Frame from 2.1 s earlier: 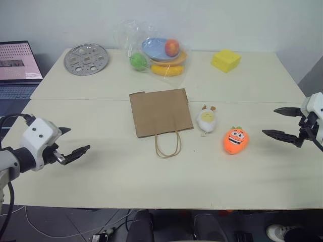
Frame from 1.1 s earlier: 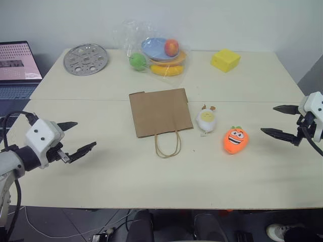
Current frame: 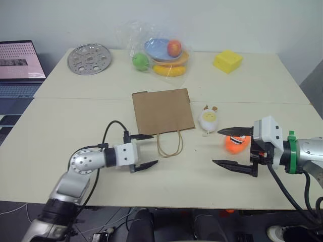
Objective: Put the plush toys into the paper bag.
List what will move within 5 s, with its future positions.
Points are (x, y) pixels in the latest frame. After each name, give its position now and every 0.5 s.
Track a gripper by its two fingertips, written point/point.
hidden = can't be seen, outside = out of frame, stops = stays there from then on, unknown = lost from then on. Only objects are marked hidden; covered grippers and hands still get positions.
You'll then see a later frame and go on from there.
brown paper bag: (162, 114) (162, 114) (162, 114) (164, 119) (163, 116) (163, 114) (158, 104) (158, 106) (161, 108) stops
left gripper: (154, 137)/(158, 161) (161, 145)/(164, 159) (164, 148)/(164, 150) (165, 145)/(165, 147) (165, 123)/(164, 125) (165, 101)/(165, 103) (156, 48)/(157, 51) (153, 71)/(154, 73) (156, 88)/(157, 91) stops
right gripper: (217, 132)/(212, 161) (214, 134)/(209, 163) (214, 135)/(209, 164) (209, 133)/(205, 157) (183, 133)/(181, 137) (163, 124)/(161, 127) (164, 119)/(161, 123) (165, 115)/(162, 119) (191, 108)/(183, 123) (205, 111)/(197, 127) (210, 113)/(206, 120)

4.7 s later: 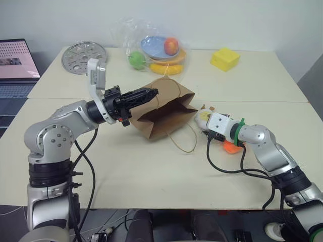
white and yellow egg plush: (205, 119) (213, 114) (182, 114) (157, 120) (157, 121) (157, 121) (157, 121) (157, 121) (157, 123) (157, 120) (155, 120)
orange carrot plush: (236, 141) (236, 141) (236, 141) (236, 141) (236, 141) (235, 139) (231, 138) (180, 113) (173, 115) (172, 112) (171, 112)
left gripper: (157, 90)/(158, 92) (157, 89)/(157, 92) (158, 88)/(158, 90) (158, 87)/(158, 89) (158, 85)/(158, 88) (157, 85)/(158, 87) (156, 85)/(157, 88) (156, 82)/(157, 84) (156, 81)/(156, 84) (155, 78)/(155, 81) (154, 77)/(154, 80)
right gripper: (203, 113)/(197, 125) (215, 112)/(212, 117) (183, 109)/(181, 116) (165, 105)/(158, 118) (211, 124)/(205, 146) (234, 131)/(230, 155) (231, 133)/(229, 142) (183, 107)/(179, 117) (174, 104)/(166, 116) (201, 102)/(192, 128) (197, 128)/(186, 142)

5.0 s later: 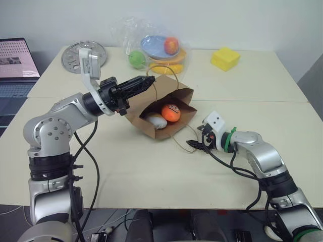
brown paper bag: (160, 107) (164, 110) (168, 113) (177, 105) (181, 104) (182, 104) (182, 104) (183, 105) (184, 106) (185, 107) (188, 112)
white and yellow egg plush: (155, 120) (158, 122) (160, 123) (166, 113) hidden (171, 111) (171, 111) hidden hidden hidden hidden
left gripper: (154, 77)/(154, 80) (155, 72)/(156, 75) (156, 67)/(157, 70) (159, 61)/(160, 63) (162, 71)/(167, 76) (145, 75)/(157, 87) (148, 86)/(158, 99) (152, 97)/(162, 111) (156, 99)/(167, 116) (162, 101)/(170, 113) (169, 106)/(171, 111)
right gripper: (197, 128)/(186, 142) (197, 115)/(191, 124) (198, 102)/(195, 106) (196, 90)/(196, 92) (194, 85)/(193, 88) (218, 89)/(207, 103) (222, 98)/(211, 119) (219, 106)/(212, 128) (217, 108)/(209, 130) (214, 106)/(206, 129) (218, 107)/(208, 130)

